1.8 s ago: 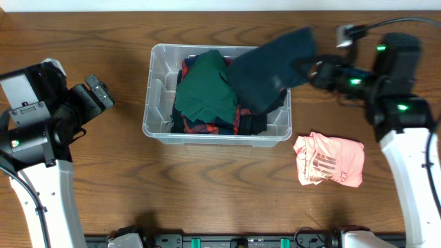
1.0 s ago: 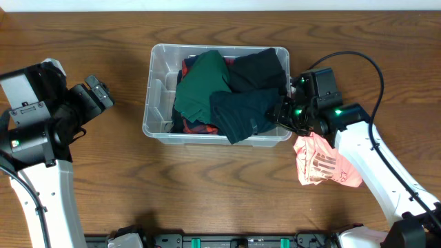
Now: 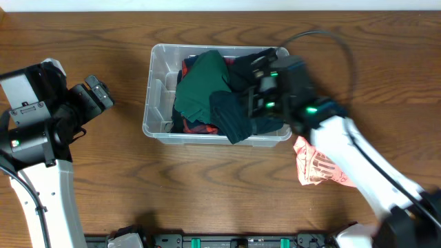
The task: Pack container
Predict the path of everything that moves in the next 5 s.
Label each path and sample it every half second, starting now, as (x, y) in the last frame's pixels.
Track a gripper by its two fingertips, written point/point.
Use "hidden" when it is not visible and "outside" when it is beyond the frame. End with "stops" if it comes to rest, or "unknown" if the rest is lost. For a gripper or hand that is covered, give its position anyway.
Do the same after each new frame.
robot's right gripper: (237, 98)/(237, 98) (224, 118)/(226, 117) (216, 72)/(223, 69) (202, 78)/(203, 78) (226, 61)/(242, 58) (368, 89)/(392, 107) (357, 129)/(379, 145) (346, 142)/(365, 156) (341, 144)/(355, 156) (342, 124)/(362, 135) (339, 135)/(356, 138)

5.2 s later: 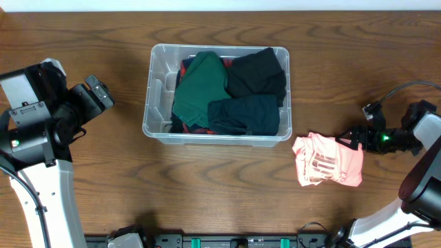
pink printed shirt: (328, 160) (325, 162) (323, 163) (322, 163) (323, 159) (327, 147) (329, 138) (330, 137) (331, 137) (331, 137) (326, 137)
robot's right gripper: (335, 141)/(351, 144) (336, 139)/(350, 147) (336, 137)/(349, 152) (357, 115)/(370, 127) (317, 143)/(330, 149) (313, 147)/(326, 153) (320, 105)/(343, 112) (366, 112)/(387, 131) (359, 137)/(375, 156) (350, 136)/(360, 149) (347, 145)/(347, 145)

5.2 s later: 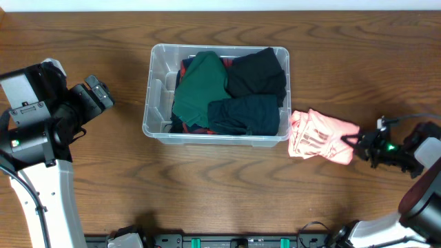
pink printed shirt: (322, 136) (343, 70) (257, 56) (240, 71) (245, 70) stops
robot's right gripper: (343, 136)/(343, 136) (354, 70)/(354, 70) (265, 55)/(265, 55) (260, 68)/(262, 69) (276, 42)/(280, 43) (228, 62)/(228, 62) (224, 74)/(224, 74) (268, 63)/(283, 56) (303, 91)/(340, 74) (345, 97)/(390, 94) (346, 136)/(391, 138)

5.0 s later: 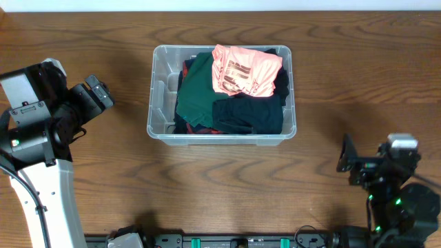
robot's left gripper: (71, 107)/(105, 87) (71, 107)/(105, 87) (71, 107)/(105, 87) (71, 107)/(105, 87) (71, 107)/(105, 87) (70, 124)/(107, 103) (84, 129)/(131, 128) (119, 142)/(158, 149) (124, 149)/(162, 156) (123, 148)/(161, 153) (127, 153)/(163, 157)
robot's right gripper: (346, 136)/(391, 138) (334, 150)/(374, 152) (326, 152)/(362, 155) stops

